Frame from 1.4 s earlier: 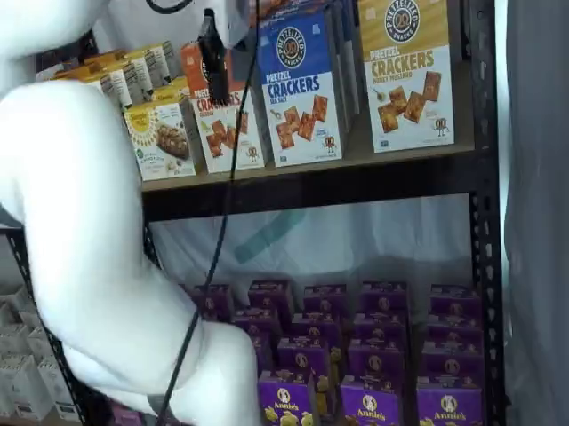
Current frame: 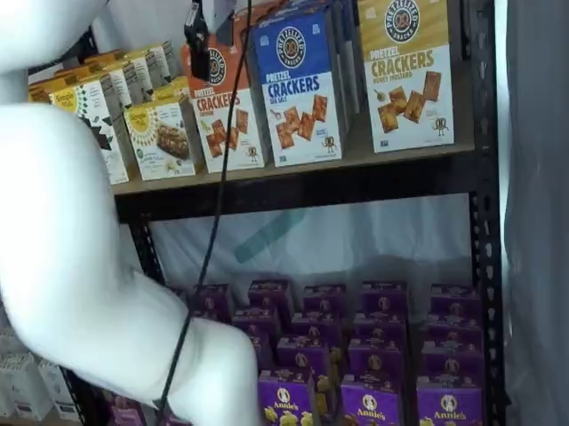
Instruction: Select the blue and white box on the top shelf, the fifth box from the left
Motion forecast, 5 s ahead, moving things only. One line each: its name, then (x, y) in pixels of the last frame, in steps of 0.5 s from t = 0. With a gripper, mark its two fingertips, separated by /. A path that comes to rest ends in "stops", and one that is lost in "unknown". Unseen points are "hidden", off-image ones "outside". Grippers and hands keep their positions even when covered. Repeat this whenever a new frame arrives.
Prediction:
gripper: (202, 80)/(214, 69) (216, 59)/(231, 51) (231, 39)/(247, 32) (244, 40)/(259, 33) (256, 43)/(270, 36) (268, 46)/(281, 39) (274, 50)/(287, 43) (276, 55)/(289, 48) (278, 61)/(290, 53) (281, 63)/(291, 57) (282, 63)/(291, 58)

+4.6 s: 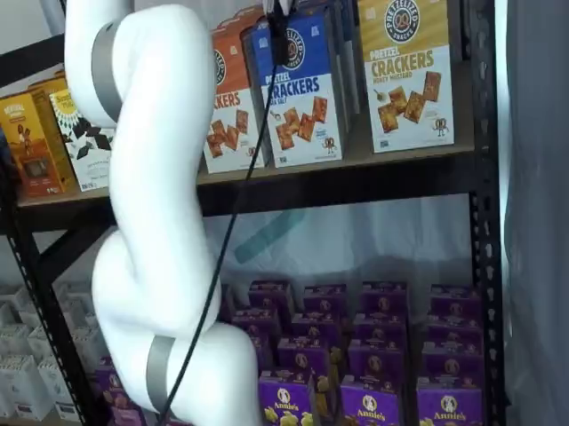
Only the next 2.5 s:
blue and white pretzel crackers box: (300, 90) (301, 90) (298, 91) (281, 102) (271, 116) (269, 124)
gripper: (281, 64)/(291, 58) (283, 63)/(291, 59) (279, 63)/(287, 59) (260, 72)/(270, 68) (248, 86)/(258, 80) (244, 95)/(255, 89)

